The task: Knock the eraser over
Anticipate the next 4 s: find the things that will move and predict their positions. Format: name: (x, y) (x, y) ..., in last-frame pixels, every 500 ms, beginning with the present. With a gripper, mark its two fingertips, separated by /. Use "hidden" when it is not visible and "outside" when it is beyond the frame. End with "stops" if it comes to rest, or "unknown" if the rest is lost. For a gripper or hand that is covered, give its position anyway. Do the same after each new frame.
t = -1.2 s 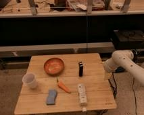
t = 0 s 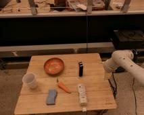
robot's right gripper: (105, 78)/(99, 64) (103, 76)/(99, 65) (102, 76)/(98, 65) (98, 72)/(96, 68) (95, 70)/(95, 69) (93, 70)/(92, 69) (90, 69)/(89, 68) (86, 69)/(86, 68) (84, 69)/(84, 68)

